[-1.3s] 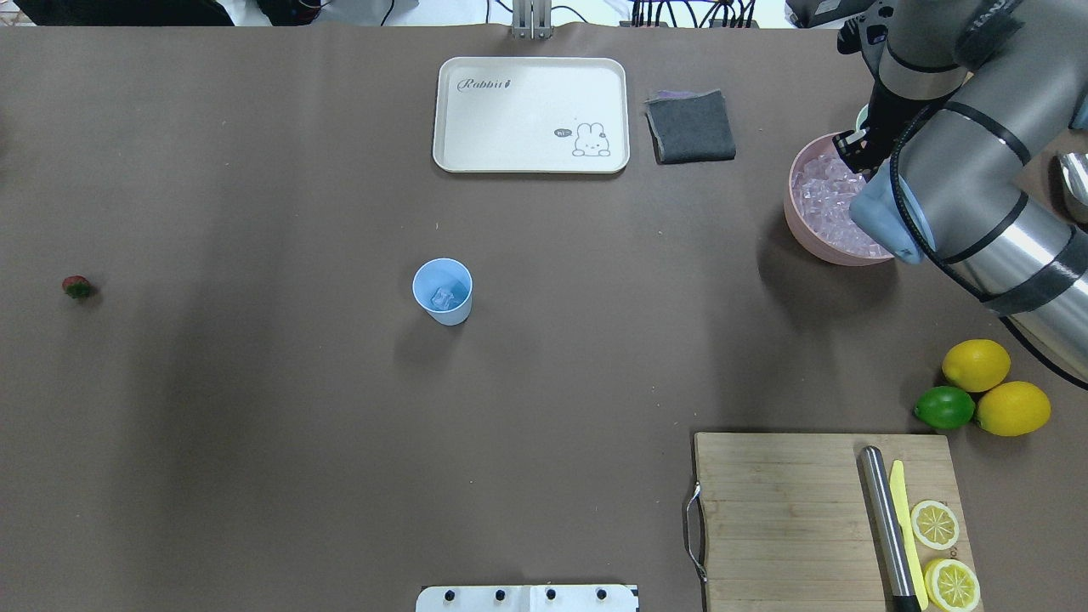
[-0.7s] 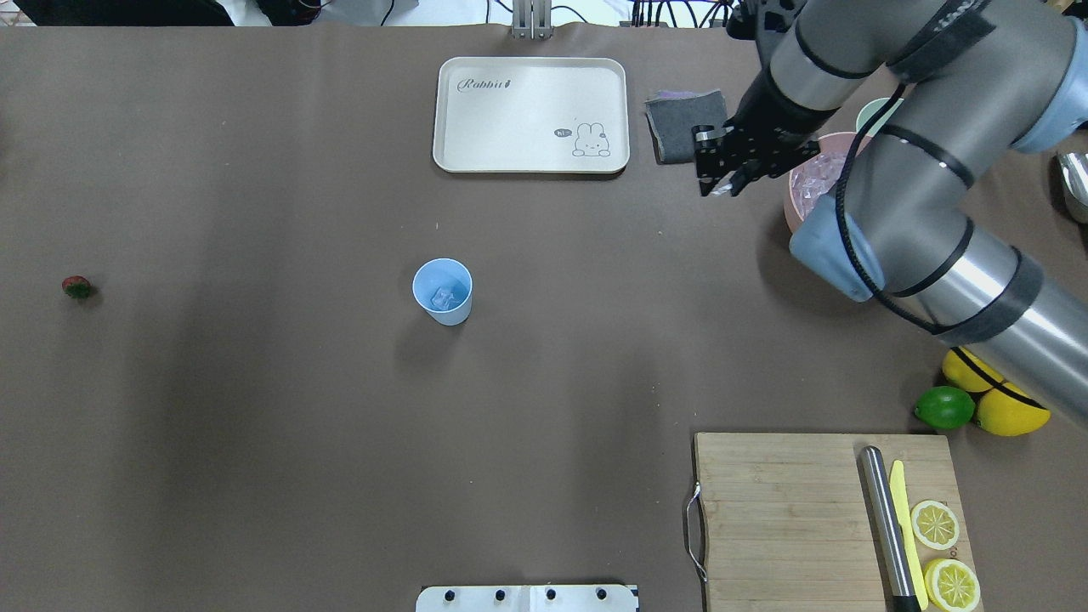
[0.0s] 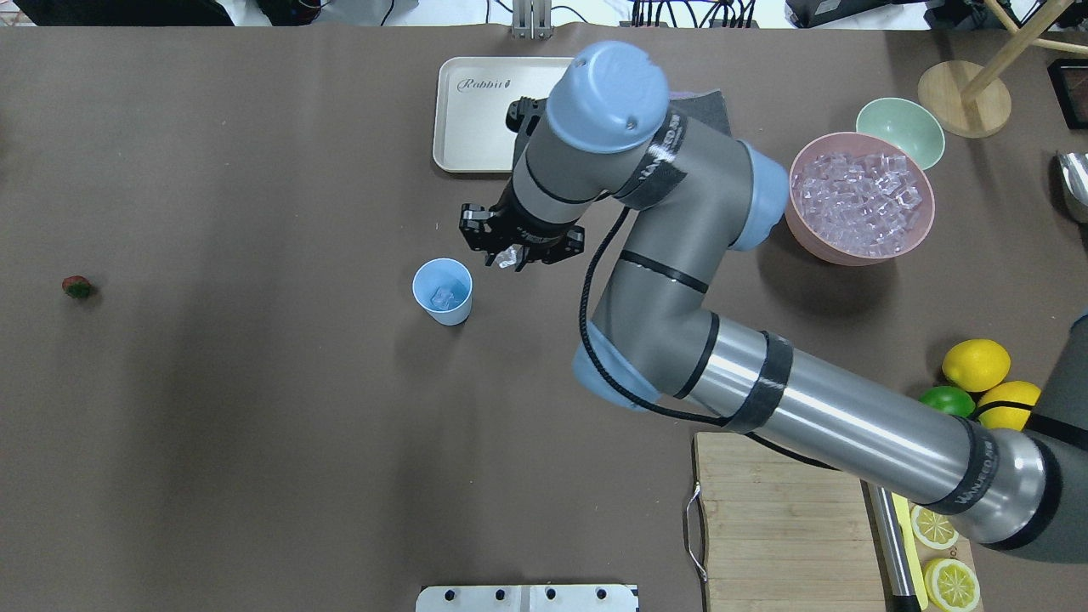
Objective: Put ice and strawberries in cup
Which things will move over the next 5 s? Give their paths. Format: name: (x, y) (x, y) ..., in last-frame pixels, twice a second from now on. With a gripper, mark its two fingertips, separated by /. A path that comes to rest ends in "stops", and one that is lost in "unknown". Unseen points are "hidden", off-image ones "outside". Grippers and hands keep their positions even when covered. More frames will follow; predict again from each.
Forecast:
clear ice cube: (507, 257) (481, 268) (456, 280) (450, 285) stops
left gripper: outside outside outside outside outside outside outside outside (95, 291)/(95, 282) (152, 266)/(153, 256) (242, 227)/(247, 214)
right gripper: (493, 260)/(519, 265) (468, 270)/(494, 274) (443, 280)/(470, 283) (428, 260)/(480, 270) (431, 231)/(512, 249) (575, 208)/(651, 221) (627, 201)/(701, 213) (638, 202)/(712, 213) (650, 204)/(723, 214) (660, 198)/(733, 208) (670, 188)/(742, 199)

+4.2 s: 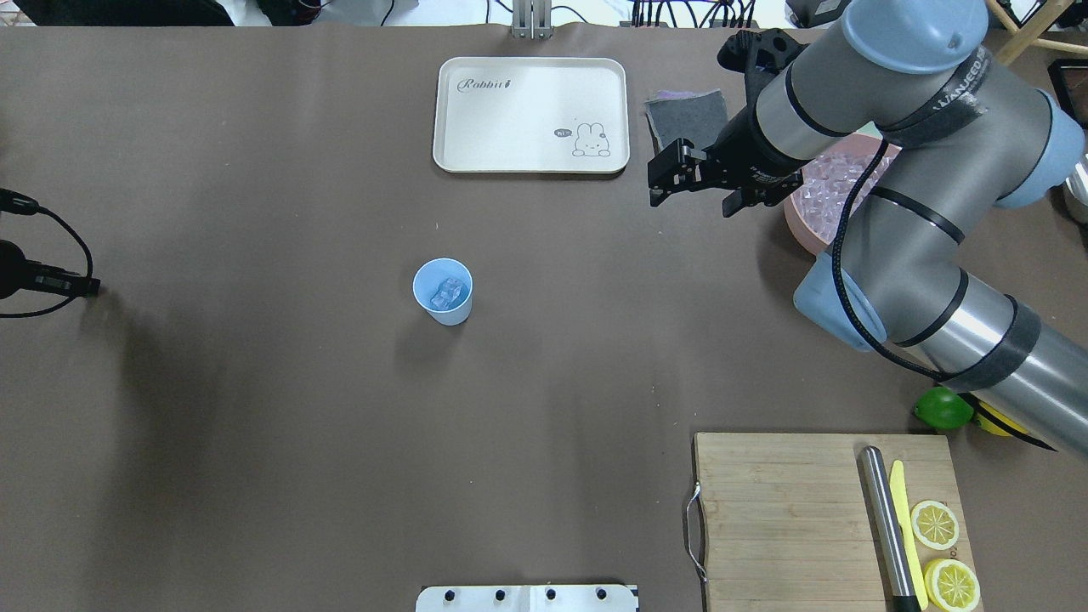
red strawberry: hidden hidden hidden (383, 220) (442, 270) (440, 294) stops
left gripper: (95, 291)/(95, 282) (186, 251)/(189, 240) (277, 212)/(282, 198) (388, 226)/(395, 212) (448, 272)/(454, 260) (462, 275)/(467, 262) (392, 218)/(397, 205) (242, 170)/(247, 158) outside outside outside
right gripper: (655, 204)/(728, 214) (664, 194)/(736, 205) (673, 184)/(745, 195) (686, 173)/(758, 186) (693, 166)/(765, 181) (699, 160)/(768, 175) (733, 153)/(803, 165) (802, 159)/(873, 164) (911, 183)/(984, 180) outside outside

